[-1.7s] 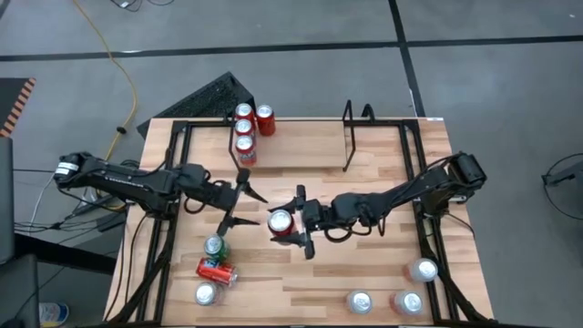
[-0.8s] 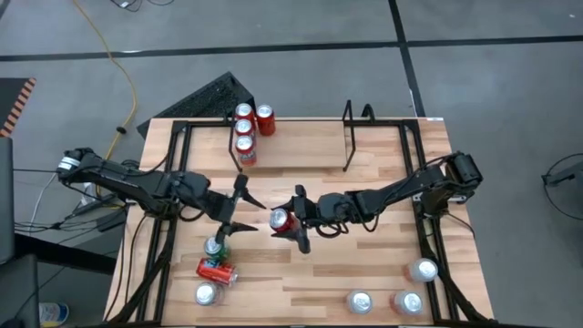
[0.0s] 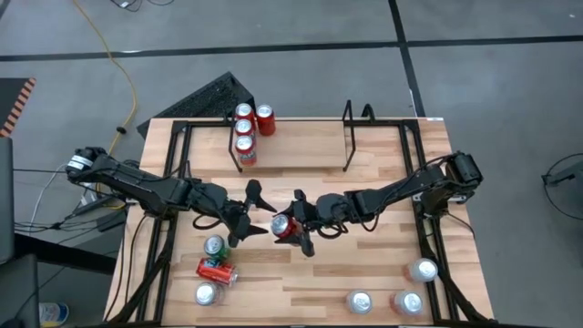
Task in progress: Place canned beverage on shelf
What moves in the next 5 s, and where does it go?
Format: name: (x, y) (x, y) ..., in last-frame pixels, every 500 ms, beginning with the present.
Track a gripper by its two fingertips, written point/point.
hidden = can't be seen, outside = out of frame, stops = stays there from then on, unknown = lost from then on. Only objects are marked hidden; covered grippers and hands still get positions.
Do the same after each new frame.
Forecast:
red soda can: (285, 227) (286, 228) (285, 229) (284, 231) (282, 233) (288, 241) (300, 253) (300, 257) (288, 247) (282, 223) (292, 196)
robot's left gripper: (277, 212)/(269, 231) (278, 208)/(271, 227) (277, 195)/(274, 215) (276, 191)/(274, 213) (275, 204)/(271, 225) (260, 236)/(246, 257) (247, 242)/(230, 263) (247, 242)/(230, 263) (256, 228)/(244, 251) (263, 212)/(258, 235) (262, 192)/(263, 215)
robot's right gripper: (275, 240)/(274, 221) (276, 240)/(275, 222) (278, 213)/(285, 197) (292, 175)/(306, 165) (269, 235)/(269, 216) (273, 250)/(265, 231) (315, 268)/(294, 252) (310, 272)/(290, 255) (290, 265)/(275, 245) (265, 216)/(270, 198) (280, 197)/(291, 183)

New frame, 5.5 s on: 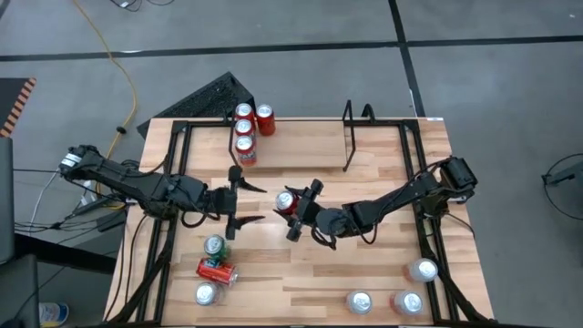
red soda can: (288, 202) (287, 210) (287, 210) (287, 215) (286, 217) (274, 229) (255, 259) (216, 291) (203, 303) (256, 257) (278, 195)
robot's left gripper: (267, 193)/(265, 216) (279, 197)/(275, 219) (287, 197)/(283, 218) (287, 205)/(282, 223) (286, 209)/(281, 224) (276, 213)/(269, 227) (261, 247)/(247, 258) (213, 278)/(193, 280) (181, 289)/(168, 287) (264, 252)/(249, 269) (268, 170)/(273, 187)
robot's right gripper: (275, 208)/(284, 191) (274, 215)/(280, 197) (275, 217)/(281, 199) (276, 221)/(281, 203) (274, 225)/(280, 203) (286, 236)/(290, 215) (287, 256)/(288, 233) (286, 256)/(288, 233) (286, 257)/(287, 235) (283, 254)/(285, 233) (282, 255)/(284, 233)

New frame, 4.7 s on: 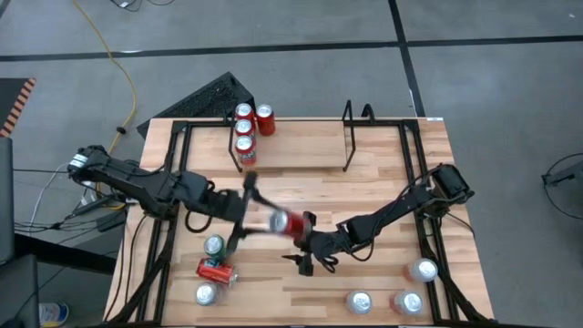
red soda can: (289, 224) (271, 175) (270, 153) (272, 142) (269, 138) stops
robot's left gripper: (281, 212)/(275, 231) (265, 162)/(272, 178) (259, 134)/(269, 145) (267, 130)/(277, 140) (264, 125)/(274, 133) (263, 125)/(274, 134) (262, 124)/(275, 136) (260, 123)/(272, 137) (239, 145)/(248, 164) (233, 188)/(235, 210) (229, 230)/(224, 254)
robot's right gripper: (282, 255)/(285, 234) (281, 252)/(284, 231) (278, 251)/(282, 231) (278, 251)/(282, 231) (279, 252)/(283, 231) (279, 252)/(283, 231) (280, 255)/(283, 234) (279, 248)/(284, 227) (272, 210)/(279, 197) (272, 209)/(277, 195) (291, 239)/(293, 224)

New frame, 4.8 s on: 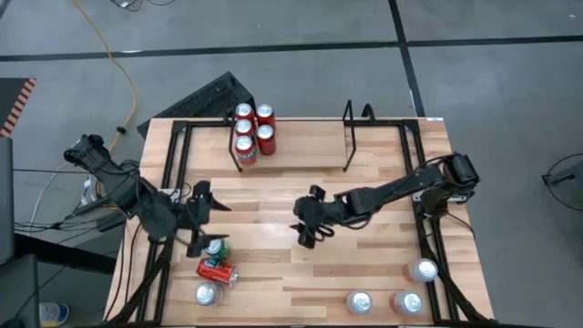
robot's left gripper: (232, 211)/(230, 235) (223, 242)/(218, 265) (204, 248)/(202, 270) (201, 259)/(196, 280) (202, 255)/(198, 275) (204, 255)/(198, 275) (201, 244)/(197, 264) (208, 231)/(206, 254) (211, 224)/(210, 247) stops
robot's right gripper: (290, 226)/(293, 212) (280, 251)/(282, 235) (277, 251)/(280, 236) (272, 248)/(275, 233) (273, 246)/(276, 231) (279, 249)/(281, 234) (285, 248)/(287, 232) (294, 249)/(296, 233) (340, 270)/(344, 255) (337, 296)/(339, 278) (343, 302)/(344, 281)

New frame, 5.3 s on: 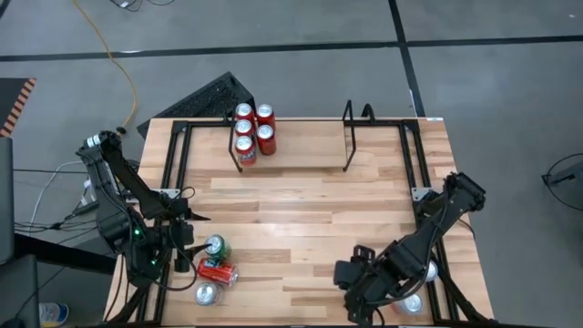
silver and pink can: hidden hidden hidden hidden hidden hidden (304, 187) (312, 159) (322, 142) (321, 145) (320, 147)
robot's right gripper: (346, 307)/(348, 281) (354, 312)/(357, 285) (360, 320)/(364, 294) (358, 313)/(361, 295) (333, 280)/(333, 263) (313, 237)/(311, 221) (304, 189)/(304, 175) (313, 165)/(316, 151) (319, 148)/(326, 137) (316, 144)/(327, 134) (311, 145)/(323, 131)

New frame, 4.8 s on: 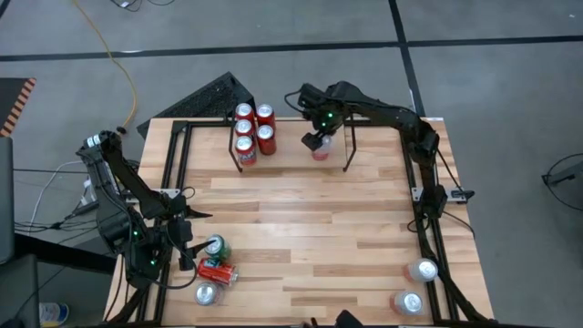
robot's right gripper: (313, 147)/(326, 134) (310, 146)/(318, 128) (317, 162)/(315, 140) (320, 152)/(319, 131) (319, 147)/(319, 126) (325, 151)/(324, 131) (317, 149)/(321, 130) (298, 137)/(311, 127) (323, 152)/(323, 135) (327, 144)/(325, 127) (322, 147)/(318, 131)

